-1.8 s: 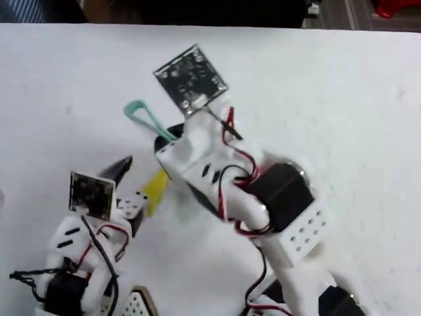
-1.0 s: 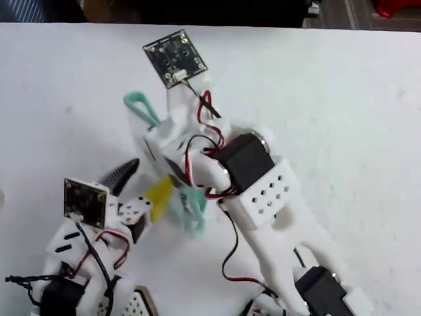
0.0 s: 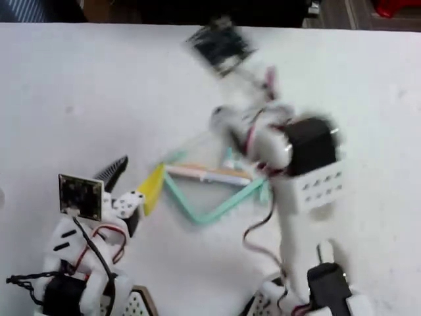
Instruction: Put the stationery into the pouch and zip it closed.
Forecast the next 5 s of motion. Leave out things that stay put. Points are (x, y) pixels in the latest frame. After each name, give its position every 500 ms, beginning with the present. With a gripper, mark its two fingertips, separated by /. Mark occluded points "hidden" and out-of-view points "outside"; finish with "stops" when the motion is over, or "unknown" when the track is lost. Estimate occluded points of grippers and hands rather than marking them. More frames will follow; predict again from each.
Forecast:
clear pouch with teal zipper: (220, 166) (222, 164) (223, 163) (224, 163) (224, 162) (225, 157) (221, 154) (198, 162) (174, 167) (175, 162) (189, 156)
pastel pen: (208, 176) (208, 175) (208, 175) (208, 174) (208, 174) (208, 175) (204, 177) (192, 181) hidden hidden hidden
teal glue stick: (230, 151) (231, 149) (231, 147) (232, 147) (232, 147) (225, 144) (213, 143) (192, 149) hidden hidden hidden
small pale blue eraser: (242, 157) (243, 155) (244, 154) (245, 154) (244, 153) (238, 150) (227, 149) (206, 155) hidden hidden hidden
left gripper: (127, 156)/(163, 163) (130, 155)/(157, 159) (134, 153)/(151, 155) (134, 153)/(149, 155) (134, 152)/(150, 154) (139, 155)/(161, 159) (143, 160)/(171, 167) (143, 166)/(171, 178) (152, 169)/(187, 190) (134, 162)/(173, 175) (131, 158)/(167, 169)
right gripper: (216, 117)/(222, 110) (245, 123)/(252, 118) (274, 130)/(281, 126) (276, 134)/(283, 130) (283, 130)/(289, 127) (279, 122)/(285, 118) (265, 119)/(271, 113) (219, 134)/(226, 128) (165, 134)/(172, 129) (181, 89)/(189, 84) (215, 99)/(225, 93)

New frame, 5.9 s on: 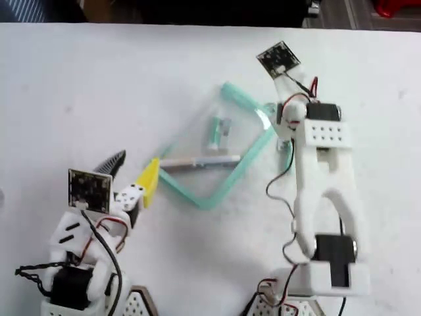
clear pouch with teal zipper: (213, 146) (213, 146) (213, 146) (213, 147) (213, 146) (213, 146) (214, 147) (214, 146) (211, 155) (194, 157) (169, 155)
teal glue stick: (215, 130) (215, 130) (215, 130) (215, 130) (215, 130) (215, 130) (215, 130) (215, 130) (216, 139) hidden hidden
small pale blue eraser: (225, 134) (225, 134) (225, 134) (225, 134) (225, 134) (225, 134) (225, 134) (225, 134) (223, 145) hidden hidden
left gripper: (125, 150)/(158, 158) (126, 149)/(132, 151) (125, 149)/(128, 150) (125, 149)/(128, 150) (125, 149)/(128, 150) (125, 149)/(128, 150) (125, 149)/(128, 150) (126, 148)/(129, 149) (126, 148)/(129, 149) (130, 153)/(141, 158) (138, 162)/(161, 174)
right gripper: (276, 115)/(290, 109) (274, 115)/(289, 110) (270, 115)/(285, 111) (276, 115)/(285, 112) (277, 115)/(286, 112) (278, 115)/(287, 112) (268, 121)/(277, 117) (274, 119)/(279, 115) (285, 140)/(290, 137) (262, 140)/(267, 137) (215, 127)/(221, 123)

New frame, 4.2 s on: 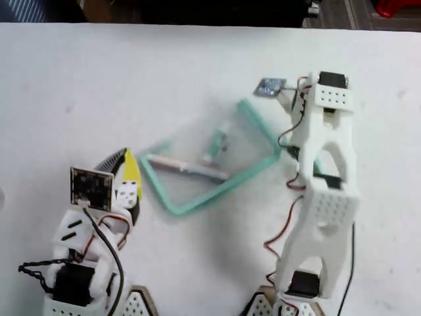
clear pouch with teal zipper: (209, 158) (184, 156) (158, 154) (139, 153) (146, 156) (155, 157) (164, 152) (170, 145) stops
pastel pen: (188, 169) hidden hidden hidden hidden hidden hidden (171, 179) stops
small pale blue eraser: (222, 149) hidden hidden hidden hidden hidden hidden (178, 150) (179, 150) stops
left gripper: (126, 147)/(129, 149) (134, 157)/(149, 165) (142, 166)/(169, 180) (147, 171)/(183, 189) (139, 159)/(175, 172) (139, 153)/(170, 160) (147, 159)/(168, 160) (147, 160)/(163, 157) (147, 163)/(162, 162) stops
right gripper: (289, 149)/(295, 146) (243, 135)/(248, 132) (197, 121)/(202, 117) (160, 111)/(165, 106) (159, 114)/(165, 108) (159, 117)/(165, 112) (172, 104)/(177, 99) (187, 84)/(193, 80) (210, 59)/(216, 56) (209, 50)/(214, 47) (215, 53)/(221, 48)

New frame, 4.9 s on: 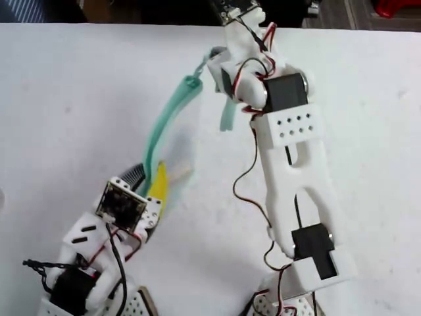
clear pouch with teal zipper: (170, 143) (172, 144) (171, 144) (170, 144) (168, 144) (166, 144) (166, 144) (165, 141) (157, 126) (204, 139) (215, 168)
pastel pen: (171, 177) (171, 177) (171, 177) (171, 177) (171, 177) (171, 177) (172, 176) (167, 167) (142, 142) (185, 153) (189, 167)
teal glue stick: hidden hidden hidden hidden hidden hidden hidden hidden hidden (186, 125) (202, 141)
small pale blue eraser: (180, 147) (182, 149) (181, 149) (179, 149) hidden hidden hidden hidden hidden (203, 137) (217, 163)
left gripper: (148, 161)/(162, 161) (149, 163)/(163, 163) (148, 164)/(162, 163) (148, 164)/(162, 163) (147, 164)/(162, 163) (147, 163)/(161, 163) (149, 163)/(166, 165) (150, 162)/(178, 173) (134, 163)/(166, 173) (128, 162)/(161, 172) (114, 151)/(148, 154)
right gripper: (211, 51)/(216, 47) (228, 57)/(239, 51) (236, 79)/(289, 70) (172, 108)/(222, 96) (139, 109)/(183, 98) (148, 105)/(181, 100) (150, 110)/(168, 107) (159, 99)/(167, 98) (177, 89)/(185, 87) (234, 102)/(242, 101) (263, 148)/(271, 147)

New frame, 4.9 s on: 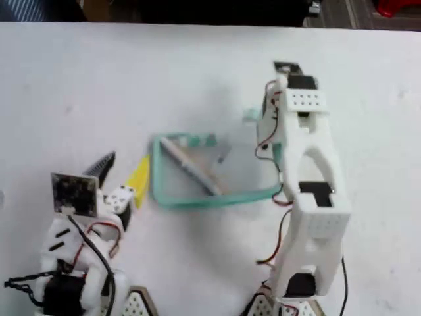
left gripper: (114, 151)/(149, 155) (112, 151)/(145, 152) (112, 149)/(144, 150) (111, 142)/(126, 143) (89, 144)/(93, 146) (65, 167)/(68, 169) (74, 184)/(77, 185) (96, 187)/(100, 188) (119, 190)/(122, 191) (126, 201)/(129, 203) (122, 209)/(125, 211)
right gripper: (264, 147)/(272, 147) (259, 150)/(268, 149) (258, 149)/(271, 148) (286, 141)/(312, 139) (327, 139)/(357, 136) (349, 193)/(376, 189) (333, 227)/(359, 223) (304, 208)/(325, 206) (275, 189)/(291, 188) (267, 201)/(279, 201) (268, 217)/(275, 217)

